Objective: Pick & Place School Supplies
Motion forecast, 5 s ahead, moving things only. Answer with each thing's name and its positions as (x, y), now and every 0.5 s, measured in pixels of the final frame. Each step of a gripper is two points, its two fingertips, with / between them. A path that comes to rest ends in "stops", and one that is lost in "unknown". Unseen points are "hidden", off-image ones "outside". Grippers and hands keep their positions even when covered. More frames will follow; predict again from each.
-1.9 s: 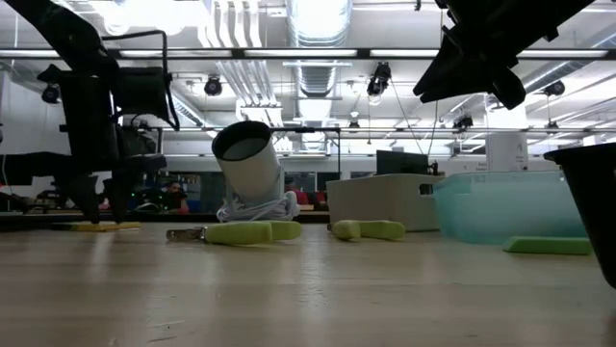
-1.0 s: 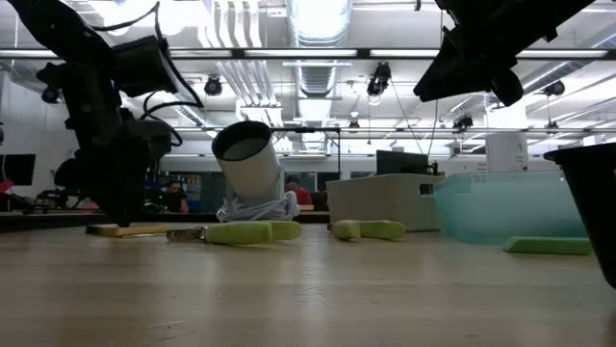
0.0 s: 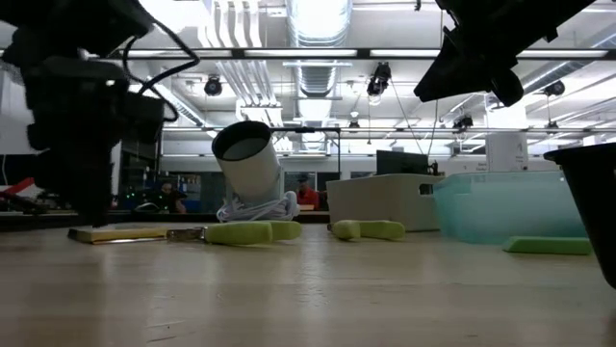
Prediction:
yellow Crayola crayon box: (120, 234) (120, 234) (116, 236) (106, 239) (75, 249) (65, 254) stops
robot's left gripper: (100, 216)/(107, 201) (134, 186)/(143, 188) (109, 223)/(115, 229) (105, 235)/(97, 241) (106, 232)/(75, 229) (106, 227)/(71, 222) (216, 76)/(220, 52) outside (107, 69)/(124, 35) (55, 148)/(88, 112) outside/(41, 156)
robot's right gripper: (415, 96)/(419, 100) (415, 96)/(419, 100) (415, 96)/(419, 100) (415, 96)/(419, 100) (415, 97)/(419, 101) (414, 96)/(418, 100) (340, 29)/(340, 37) (227, 47)/(231, 55) (176, 116)/(182, 120) (177, 135)/(179, 138) (156, 135)/(158, 138)

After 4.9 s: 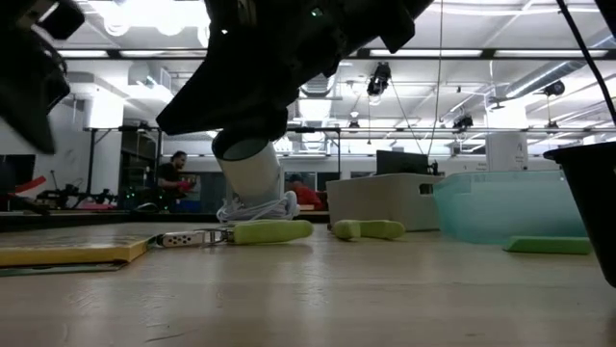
yellow Crayola crayon box: (65, 254) (65, 254) (65, 254) (65, 254) (67, 254) (76, 255) (105, 260) (137, 265) (145, 266) stops
green-handled can opener: (240, 233) (240, 233) (240, 233) (240, 233) (241, 233) (245, 234) (251, 234) stops
robot's left gripper: (16, 178)/(54, 145) (1, 198)/(40, 169) (12, 219)/(49, 187) (11, 221)/(48, 189) (27, 220)/(65, 189) (64, 231)/(99, 202) (94, 244)/(132, 214) (137, 238)/(177, 206) (115, 219)/(160, 183) (115, 221)/(157, 185) (107, 224)/(150, 189)
robot's right gripper: (164, 124)/(166, 127) (118, 165)/(122, 167) (122, 176)/(126, 178) (131, 188)/(134, 190) (104, 153)/(108, 156) (117, 155)/(120, 158) (182, 170)/(183, 173) (213, 169)/(214, 172) (220, 188)/(221, 191) (211, 236)/(212, 238) (233, 263)/(234, 263)

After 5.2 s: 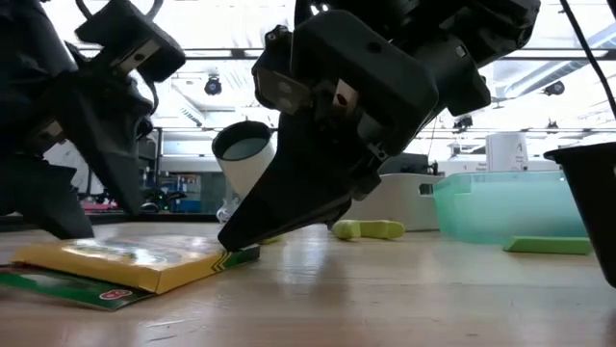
yellow Crayola crayon box: (146, 263) (147, 260) (146, 255) (145, 252) (146, 249) (152, 218) (177, 149) (243, 26) (290, 18) (348, 51) (412, 69)
robot's left gripper: (95, 233)/(138, 202) (112, 244)/(154, 212) (130, 252)/(171, 215) (138, 242)/(157, 226) (142, 238)/(157, 223) (161, 205)/(171, 195) (189, 146)/(198, 136) (238, 23)/(242, 13) (284, 16)/(287, 9) (324, 45)/(326, 37) (396, 69)/(398, 63)
robot's right gripper: (235, 264)/(236, 265) (237, 266)/(238, 267) (239, 268)/(240, 269) (217, 220)/(218, 220) (260, 87)/(261, 90) outside outside (437, 10)/(436, 12) (432, 8)/(432, 10) outside/(432, 2) (432, 0)/(432, 2)

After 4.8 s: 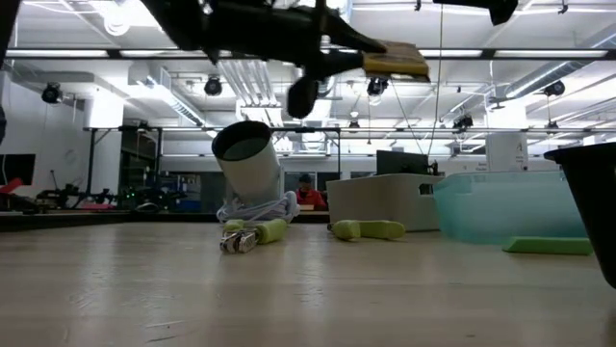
yellow Crayola crayon box: (396, 62) (436, 79) (425, 78) (414, 77) (414, 77) (414, 77) (422, 46) (423, 27) (423, 23) (423, 25) (422, 29)
robot's left gripper: (374, 59)/(376, 52) (415, 72)/(417, 66) (403, 76)/(405, 71) (396, 70)/(398, 65) (396, 70)/(398, 65) (396, 70)/(398, 65) (403, 41)/(404, 36) (404, 21)/(404, 16) stops
robot's right gripper: outside (432, 1)/(432, 3) (432, 1)/(433, 4) outside outside/(433, 0) outside/(434, 8) outside/(434, 8) outside/(434, 7) outside/(433, 2) outside outside

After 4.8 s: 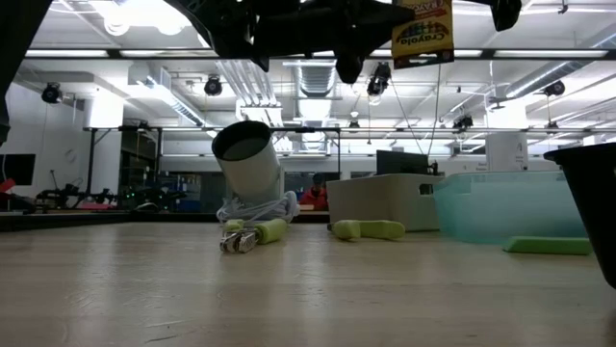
yellow Crayola crayon box: (422, 29) (423, 30) (424, 31) (424, 31) (423, 31) (422, 33) (422, 34) (423, 34) (424, 35) (442, 51) (483, 92)
robot's left gripper: (404, 19)/(405, 12) (405, 21)/(405, 13) (407, 22)/(408, 15) (407, 22)/(408, 15) (406, 24)/(407, 16) (400, 37)/(402, 25) (400, 36)/(402, 23) (400, 40)/(402, 16) (401, 45)/(401, 11) (368, 54)/(369, 22) (365, 51)/(366, 15)
robot's right gripper: outside outside outside outside outside outside outside outside outside (442, 17)/(443, 20) (474, 52)/(476, 56)

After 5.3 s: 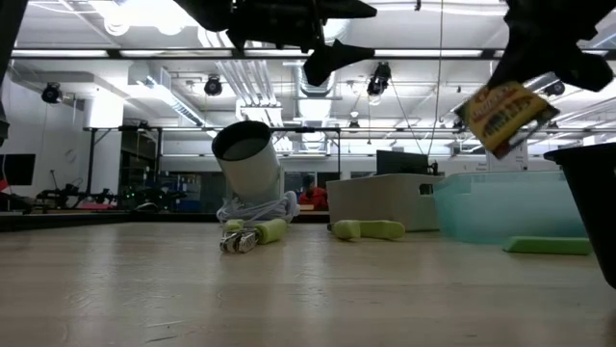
yellow Crayola crayon box: (506, 117) (509, 161) (521, 191) (534, 215) (539, 225) stops
robot's left gripper: (365, 52)/(367, 13) (364, 54)/(367, 13) (364, 53)/(367, 13) (364, 53)/(367, 13) (364, 53)/(367, 12) (344, 89)/(350, 49) (341, 18)/outside (279, 23)/outside (266, 19)/outside stops
robot's right gripper: (491, 89)/(494, 92) (495, 127)/(498, 130) (517, 175)/(522, 177) (513, 170)/(532, 175) (507, 164)/(529, 170) (445, 88)/(458, 97) (410, 79)/(421, 86) (395, 129)/(407, 133) (370, 168)/(381, 172) (358, 173)/(370, 177) (352, 216)/(361, 217)

